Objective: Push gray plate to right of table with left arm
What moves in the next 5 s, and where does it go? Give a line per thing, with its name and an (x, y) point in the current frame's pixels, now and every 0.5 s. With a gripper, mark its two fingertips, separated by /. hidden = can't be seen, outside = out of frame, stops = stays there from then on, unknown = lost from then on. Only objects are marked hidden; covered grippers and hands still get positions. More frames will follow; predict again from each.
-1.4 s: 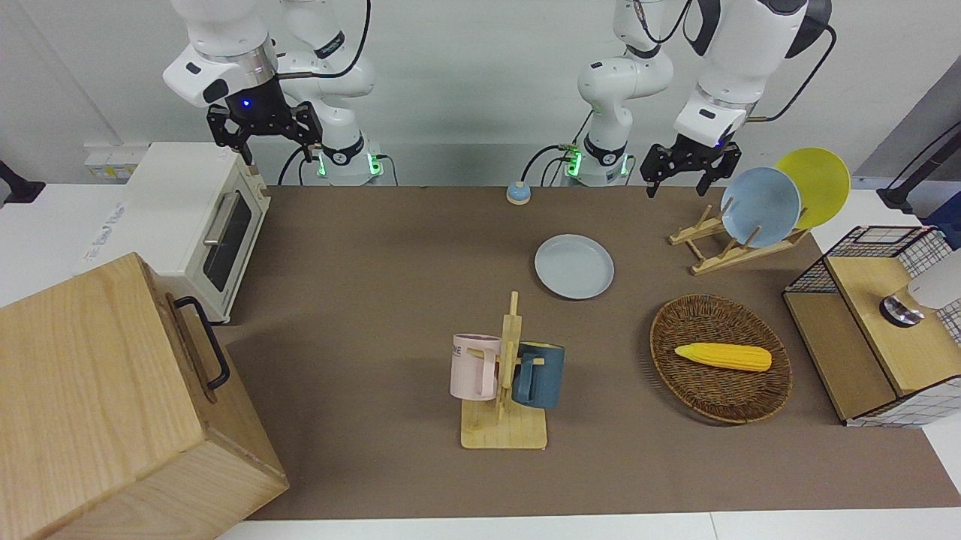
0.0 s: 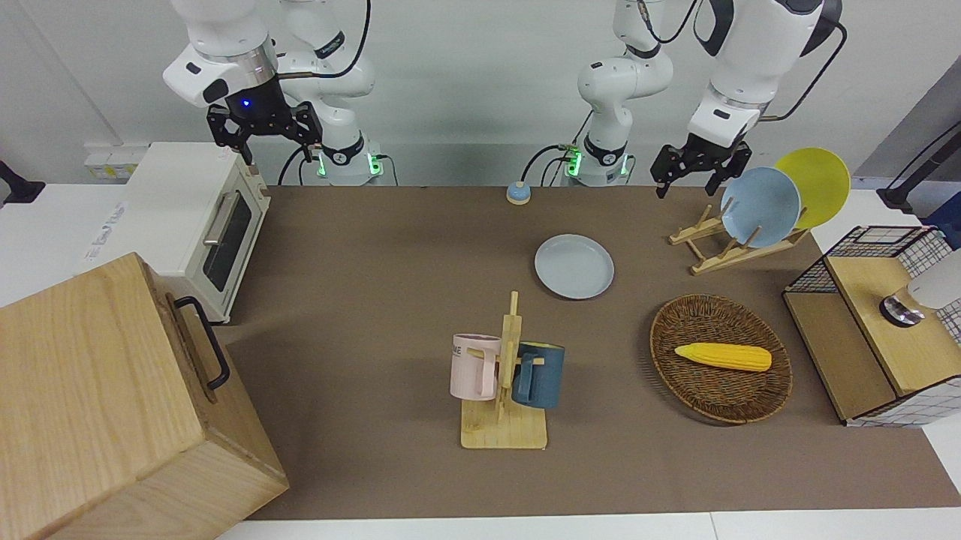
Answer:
gray plate: (574, 266) (574, 266) (574, 266) (574, 266) (574, 266) (573, 266) (571, 269) (564, 276) (519, 275) (473, 275) (446, 274)
right gripper: (661, 198)/(710, 195) (656, 212)/(703, 209) (647, 234)/(692, 231) (624, 258)/(664, 255) (608, 273)/(641, 272) (600, 273)/(620, 273) (607, 273)/(613, 273) (598, 272)/(604, 272) (553, 270)/(559, 270) (507, 267)/(514, 267) (480, 266)/(487, 266)

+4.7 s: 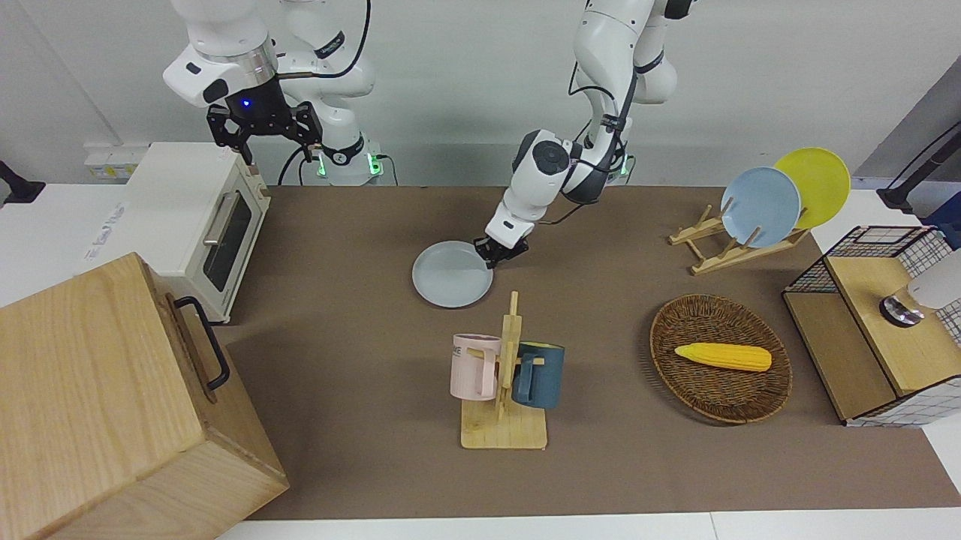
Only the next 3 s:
gray plate: (452, 274) (441, 273) (430, 272) stops
right gripper: (486, 266)/(493, 266) (475, 266)/(481, 266) (465, 266)/(471, 266) (473, 260)/(495, 259) (521, 244)/(562, 243) (611, 217)/(657, 215) (640, 204)/(689, 202)

